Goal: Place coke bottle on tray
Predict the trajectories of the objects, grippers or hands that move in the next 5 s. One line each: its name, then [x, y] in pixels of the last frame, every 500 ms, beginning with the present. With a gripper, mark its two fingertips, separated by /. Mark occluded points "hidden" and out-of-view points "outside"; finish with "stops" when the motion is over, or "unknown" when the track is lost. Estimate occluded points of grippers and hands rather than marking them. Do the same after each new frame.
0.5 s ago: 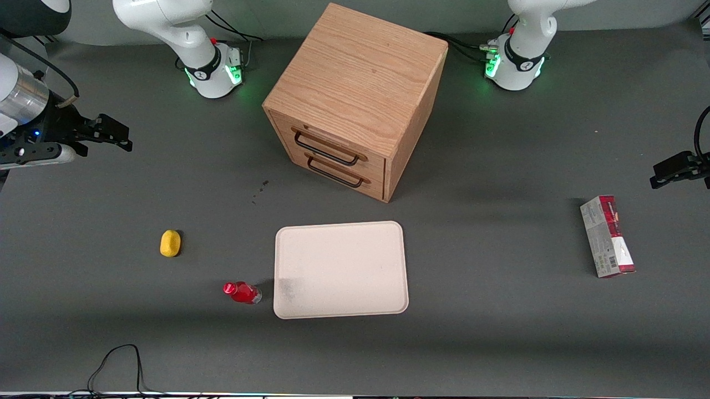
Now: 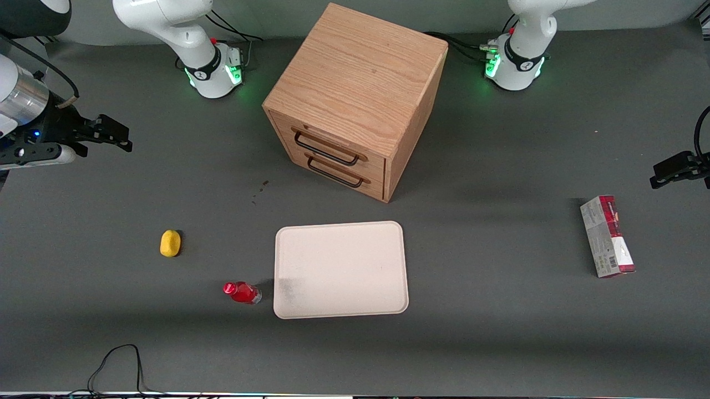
gripper: [89, 153]/[130, 148] [81, 156]/[122, 151] [81, 157]/[122, 153] [96, 168]/[138, 164] [166, 193]/[207, 195] [177, 213]/[216, 215] [202, 266]/[237, 268] [211, 279]/[245, 281] [214, 282]/[248, 285] [223, 284]/[243, 286] [228, 285]/[239, 286]

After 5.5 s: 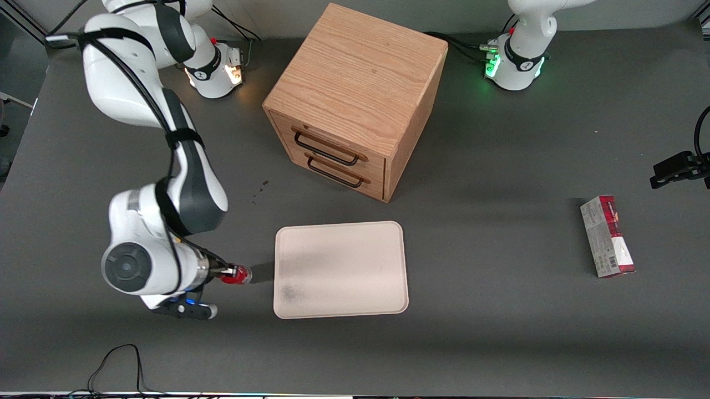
red coke bottle: [233, 274] [188, 228] [199, 232] [210, 236] [226, 246] [257, 271] [276, 284] [281, 286] stops
gripper: [218, 267]/[230, 268] [161, 216]/[174, 217] [123, 162]/[136, 162] [144, 185]/[157, 186] [210, 237]/[222, 242] [254, 265]/[264, 271] [266, 272]/[275, 278] [271, 272]/[280, 278] [264, 270]/[284, 283] [255, 266]/[284, 284] [187, 228]/[224, 236]

